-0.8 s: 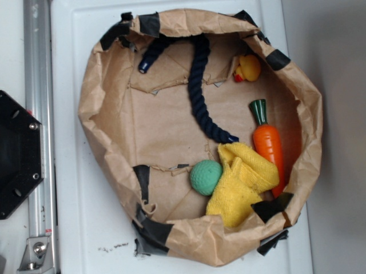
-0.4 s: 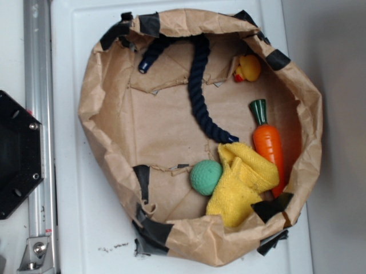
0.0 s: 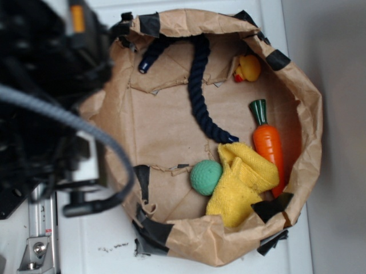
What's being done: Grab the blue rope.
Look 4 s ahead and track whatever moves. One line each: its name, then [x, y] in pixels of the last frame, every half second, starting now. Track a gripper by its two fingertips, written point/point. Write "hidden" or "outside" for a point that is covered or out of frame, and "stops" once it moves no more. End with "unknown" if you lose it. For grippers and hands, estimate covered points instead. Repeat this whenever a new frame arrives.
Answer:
dark blue rope: [196, 81] [196, 81] [196, 81] [196, 81] [196, 81] [196, 81] [197, 84] [198, 92] [200, 98]
green ball: [206, 178] [206, 178] [206, 178] [206, 178] [206, 178] [206, 178] [206, 178] [204, 184] [189, 203]
yellow cloth: [240, 184] [240, 184] [240, 184] [240, 184] [240, 184] [240, 184] [239, 184] [239, 186] [230, 187]
black robot gripper: [49, 100]/[94, 94] [139, 110]/[173, 88] [160, 106]/[192, 83] [163, 104]/[195, 82] [173, 97]/[204, 79] [182, 90]/[214, 76] [191, 92]/[212, 84] [194, 102]/[209, 96] [195, 105]/[211, 99]

